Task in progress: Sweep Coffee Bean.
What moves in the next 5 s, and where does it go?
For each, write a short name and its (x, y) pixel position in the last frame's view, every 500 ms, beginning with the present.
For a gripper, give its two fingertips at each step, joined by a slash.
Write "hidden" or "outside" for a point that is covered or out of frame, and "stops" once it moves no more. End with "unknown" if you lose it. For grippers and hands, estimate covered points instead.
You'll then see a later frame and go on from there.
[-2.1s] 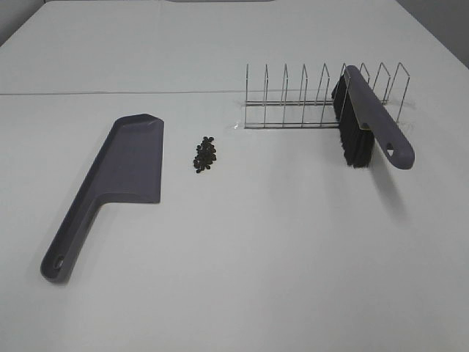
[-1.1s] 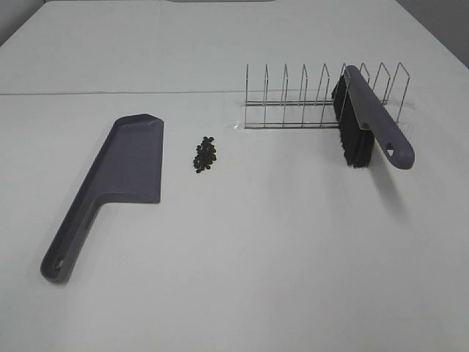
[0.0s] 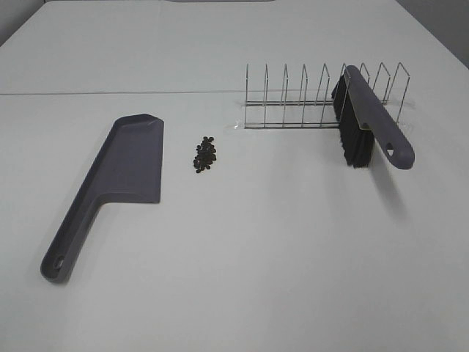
left gripper: outside outside outside outside outside outside (0, 191)/(39, 192) (16, 201)/(62, 202) (42, 219)/(95, 218) (54, 228)/(97, 227) (61, 223)/(87, 224)

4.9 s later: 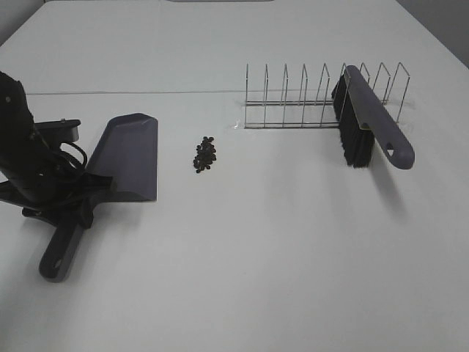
gray dustpan: (109, 181) (102, 151) (94, 121) (89, 100) (89, 100) (89, 100) (90, 101) (90, 101) (90, 102) (92, 108) (115, 150)
gray brush with black bristles: (367, 120) (367, 120) (367, 120) (367, 120) (367, 120) (367, 120) (368, 120) (369, 121) (378, 73) (392, 47) (367, 96)
left gripper: (62, 227)/(88, 227) (54, 200)/(81, 201) (45, 173)/(75, 175) (40, 155)/(70, 158) (40, 155)/(70, 158) (40, 155)/(70, 158) (40, 155)/(70, 158) (40, 155)/(70, 158) (40, 156)/(70, 158) (41, 161)/(72, 164) (64, 198)/(92, 200)
right gripper: outside outside outside outside outside outside (349, 88)/(389, 87) (351, 109)/(381, 107) (359, 64)/(389, 61) (369, 33)/(404, 30) (336, 85)/(369, 79)

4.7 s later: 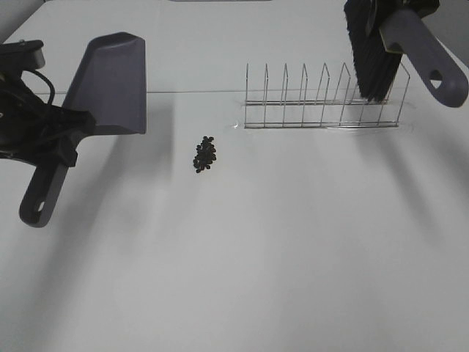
gray dustpan: (93, 111) (125, 170) (138, 180) stops
gray brush with black bristles: (396, 48) (353, 120) (327, 168) (267, 176) (225, 149) (232, 89) (360, 66) (405, 102) (409, 147) (397, 137) (386, 131)
dark coffee beans: (205, 155) (205, 155) (205, 155) (205, 155) (161, 170) (132, 180) stops
left gripper: (42, 164)/(73, 166) (75, 215)/(102, 217) (91, 223)/(116, 225) stops
right gripper: (372, 34)/(407, 29) (319, 110)/(350, 104) (293, 157)/(319, 150) (235, 170)/(259, 162) (198, 144)/(223, 137) (202, 77)/(230, 70) (327, 54)/(363, 49) (376, 94)/(411, 89) (386, 141)/(417, 136) (372, 129)/(402, 125) (364, 123)/(392, 120)

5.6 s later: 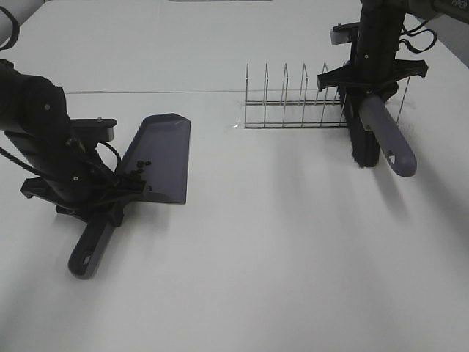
gray dustpan: (140, 181) (140, 181) (148, 184) (153, 185) (157, 186) (161, 186) stops
dark coffee beans: (132, 180) (132, 180) (140, 183) (144, 184) (148, 185) (152, 186) stops
left gripper: (92, 224)/(118, 226) (93, 224)/(119, 226) (100, 227)/(127, 230) (69, 198)/(108, 201) (38, 168)/(89, 172) (5, 140)/(62, 144) outside outside outside outside outside
right gripper: (354, 116)/(381, 113) (344, 104)/(387, 103) (344, 62)/(391, 59) (381, 93)/(418, 90) (419, 123)/(444, 120) (459, 162)/(468, 159) outside outside outside outside outside

